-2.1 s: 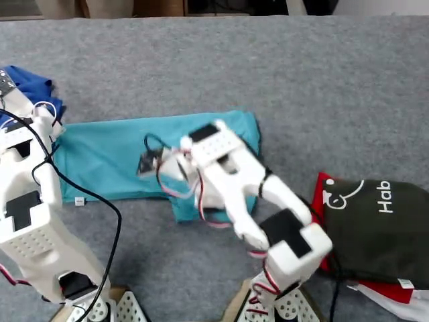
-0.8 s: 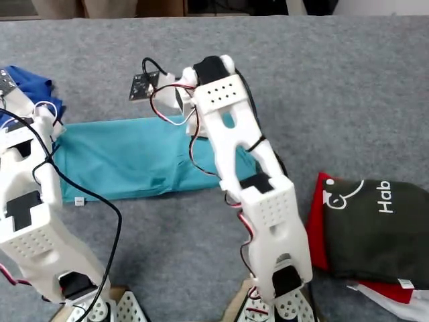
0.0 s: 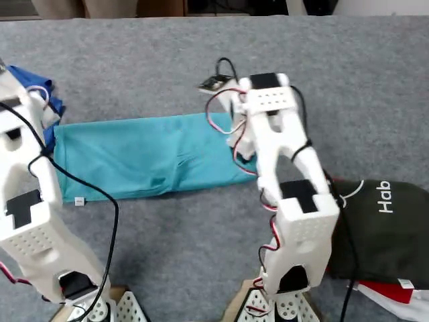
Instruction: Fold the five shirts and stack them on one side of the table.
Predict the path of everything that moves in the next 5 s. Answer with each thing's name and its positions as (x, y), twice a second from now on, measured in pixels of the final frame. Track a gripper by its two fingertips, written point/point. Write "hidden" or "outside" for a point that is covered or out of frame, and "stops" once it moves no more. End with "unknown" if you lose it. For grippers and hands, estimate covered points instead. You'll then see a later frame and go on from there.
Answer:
teal shirt: (156, 155) (156, 155) (156, 155) (156, 155) (160, 155) (176, 153) (194, 151) (202, 151) (203, 154) stops
left gripper: (56, 125)/(46, 131) (65, 145)/(50, 145) (72, 162)/(56, 157) (70, 163)/(60, 162) (72, 154)/(67, 154) (115, 131)/(109, 133) (186, 133)/(179, 134) (229, 140)/(223, 141) (245, 144)/(237, 145) (192, 135)/(183, 136) (113, 119)/(104, 122)
right gripper: (241, 161)/(252, 154) (252, 160)/(260, 155) (253, 157)/(261, 153) (253, 157)/(261, 153) (261, 141)/(269, 138) (287, 125)/(296, 124) (301, 125)/(309, 125) (301, 125)/(309, 125) (302, 125)/(310, 125) (282, 120)/(290, 119) (251, 121)/(259, 118)

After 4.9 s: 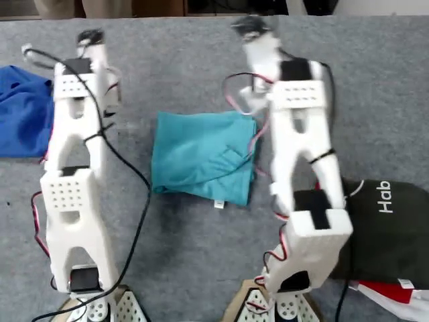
left gripper: (114, 118)/(105, 121) (109, 125)/(101, 127) stops
right gripper: (256, 114)/(265, 111) (229, 149)/(237, 145) (233, 178)/(241, 174) (238, 192)/(246, 187) (238, 195)/(246, 191) (240, 193)/(248, 188) (245, 163)/(255, 157) (249, 133)/(261, 126) (248, 138)/(261, 130) (247, 142)/(261, 134) (251, 134)/(260, 129)

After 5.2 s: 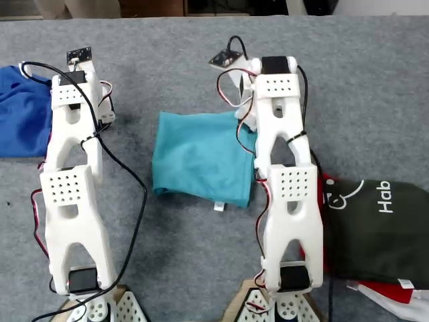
teal shirt: (204, 156) (207, 148) (207, 148) (207, 148) (207, 148) (207, 147) (206, 146) (206, 146) (205, 146) (202, 144) (204, 142)
left gripper: (109, 126)/(101, 129) (109, 126)/(101, 129) (126, 125)/(117, 128) (143, 124)/(134, 127) (160, 123)/(150, 126) (172, 129)/(164, 131) (172, 125)/(160, 126) (172, 127)/(155, 127) (173, 133)/(157, 130) (171, 129)/(162, 129) (173, 124)/(168, 125)
right gripper: (253, 132)/(259, 129) (252, 111)/(258, 109) (254, 133)/(261, 131) (256, 156)/(264, 153) (258, 178)/(267, 174) (246, 177)/(255, 174) (248, 171)/(257, 169) (241, 171)/(253, 173) (222, 173)/(235, 179) (224, 171)/(233, 175) (230, 167)/(236, 169)

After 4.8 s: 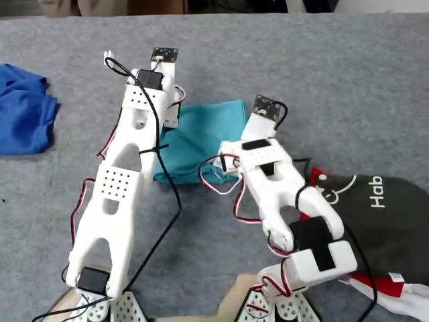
teal shirt: (200, 143) (221, 137) (294, 146) (375, 182) (393, 214) (397, 223) stops
royal blue shirt: (24, 111) (24, 111) (24, 111) (24, 111) (24, 111) (24, 111) (24, 111) (24, 111) (24, 113) (27, 115) (48, 138)
left gripper: (170, 127)/(165, 128) (187, 116)/(181, 117) (244, 128)/(239, 127) (312, 169)/(306, 167) (336, 195)/(330, 193) (347, 189)/(329, 193) (247, 123)/(231, 128) (57, 77)/(40, 87) outside (10, 140)/(5, 144) (43, 153)/(38, 157)
right gripper: (225, 170)/(231, 172) (250, 160)/(256, 163) (319, 171)/(325, 175) (384, 213)/(389, 218) (385, 254)/(389, 259) (373, 271)/(380, 279) (341, 256)/(350, 263) (310, 235)/(320, 237) (303, 213)/(312, 215) (304, 210)/(313, 212) (290, 195)/(299, 194)

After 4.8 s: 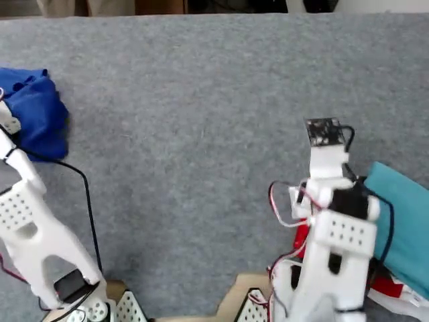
royal blue shirt: (30, 115) (74, 171) (74, 179) (75, 187) (93, 183) (150, 157) (162, 154) (164, 153) (164, 153) (168, 153) (163, 152)
left gripper: (16, 135)/(11, 140) (84, 180)/(78, 184) (52, 194)/(46, 199) (20, 209)/(14, 215) (27, 206)/(15, 228) (76, 185)/(57, 211) (131, 168)/(110, 186) (155, 189)/(134, 193) (126, 189)/(109, 196) (146, 170)/(136, 175) (138, 164)/(132, 168)
right gripper: (302, 209)/(311, 209) (271, 174)/(282, 172) (203, 179)/(211, 176) (135, 184)/(141, 180) (140, 161)/(145, 156) (198, 128)/(204, 125) (211, 130)/(217, 127) (215, 129)/(221, 125) stops

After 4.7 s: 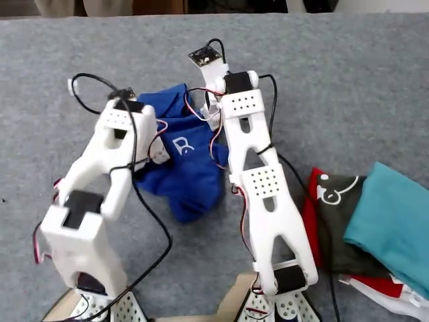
royal blue shirt: (170, 153) (159, 152) (147, 151) (137, 151) (133, 154) (130, 157) (129, 158) (129, 158) (118, 169) (106, 183) (97, 195)
left gripper: (160, 161)/(153, 164) (123, 166)/(117, 170) (86, 172)/(81, 175) (54, 176)/(47, 181) (38, 175)/(23, 187) (48, 164)/(26, 181) (144, 132)/(127, 144) (188, 160)/(180, 164) (147, 187)/(140, 189) (109, 212)/(103, 214) (77, 222)/(71, 226)
right gripper: (215, 128)/(221, 125) (215, 128)/(221, 125) (215, 128)/(221, 125) (215, 128)/(221, 124) (215, 126)/(222, 123) (218, 119)/(227, 116) (236, 95)/(246, 92) (267, 91)/(278, 91) (211, 100)/(222, 96) (151, 126)/(163, 119) (128, 150)/(142, 143)

